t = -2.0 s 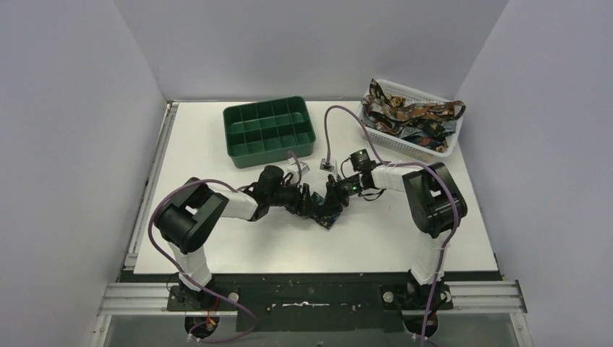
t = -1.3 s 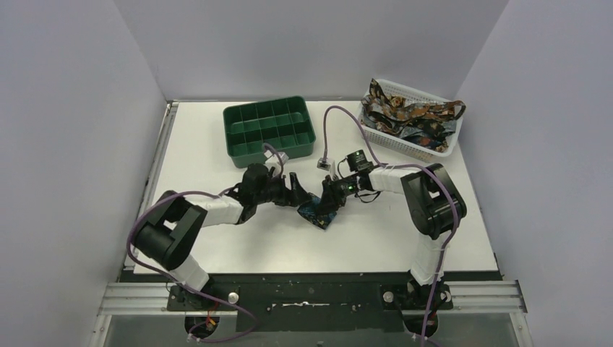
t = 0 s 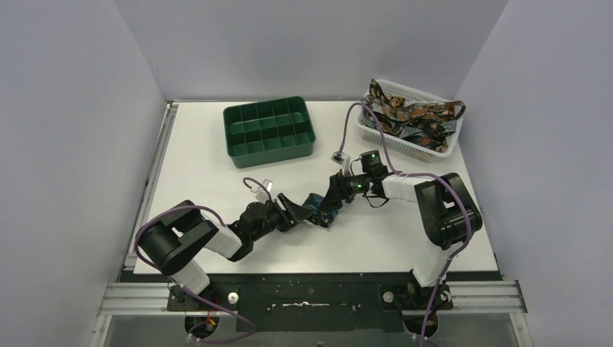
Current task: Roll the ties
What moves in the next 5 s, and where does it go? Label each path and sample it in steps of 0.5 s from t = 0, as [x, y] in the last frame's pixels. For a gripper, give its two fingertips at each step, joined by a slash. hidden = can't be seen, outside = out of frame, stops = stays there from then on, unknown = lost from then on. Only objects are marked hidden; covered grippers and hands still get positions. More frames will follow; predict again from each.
rolled dark blue patterned tie: [321, 210] [322, 210] [322, 210] [322, 210] [320, 211] [316, 211] [314, 212] [312, 213] stops
robot's left gripper: [307, 215]/[312, 211] [305, 218]/[313, 209] [307, 220]/[315, 211] [308, 221]/[316, 212] [312, 220]/[317, 215] [308, 222]/[311, 218] [307, 221]/[310, 218] [306, 221]/[308, 220] [305, 223]/[306, 221] [304, 223]/[305, 222] [293, 224]/[299, 218]
robot's right gripper: [319, 207]/[326, 201] [325, 196]/[335, 191] [327, 189]/[339, 186] [329, 191]/[343, 190] [323, 202]/[336, 200] [314, 207]/[325, 202] [307, 213]/[316, 208] [303, 217]/[310, 213] [299, 218]/[306, 215] stops

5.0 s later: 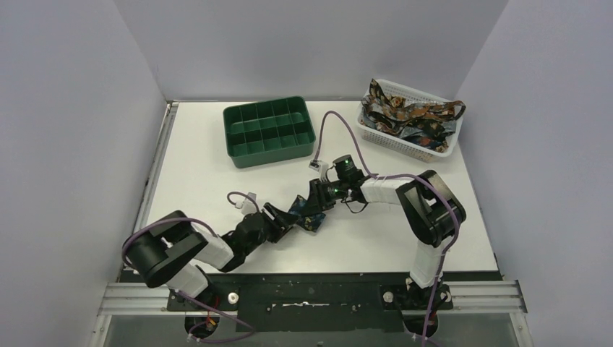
robot's left gripper: [293, 224]/[299, 218] [285, 219]/[285, 219] [304, 221]/[304, 221] [306, 221]/[306, 221] [305, 221]/[305, 221] [300, 221]/[301, 220] [290, 222]/[294, 218] [283, 216]/[285, 214] [293, 213]/[293, 213] [296, 213]/[296, 213] [289, 216]/[290, 215]
robot's right gripper: [302, 214]/[304, 213] [303, 212]/[305, 211] [302, 212]/[306, 211] [301, 216]/[307, 214] [300, 218]/[306, 216] [300, 216]/[302, 215] [301, 210]/[303, 209] [298, 202]/[301, 201] [295, 211]/[302, 210] [291, 216]/[298, 215] [295, 216]/[298, 216]

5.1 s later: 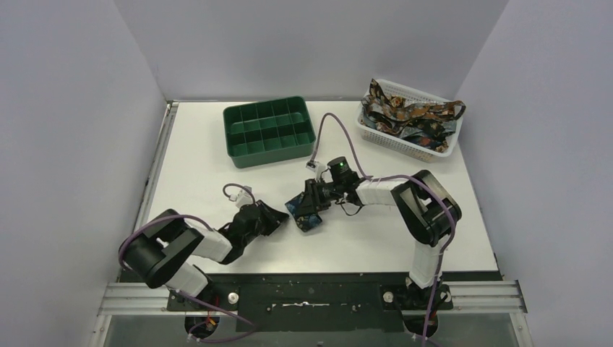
rolled dark blue patterned tie: [304, 212] [310, 168] [305, 136] [305, 131] [307, 135] [310, 139] stops
robot's left gripper: [287, 216]/[288, 215] [270, 201]/[273, 199] [253, 193]/[257, 191] stops
robot's right gripper: [296, 214]/[299, 214] [303, 170]/[307, 169] [298, 124]/[303, 123] [299, 128]/[304, 126] [300, 137]/[305, 135] [304, 142]/[308, 140] [300, 140]/[313, 134] [297, 144]/[315, 136] [296, 144]/[316, 133] [296, 130]/[318, 119] [302, 131]/[317, 124]

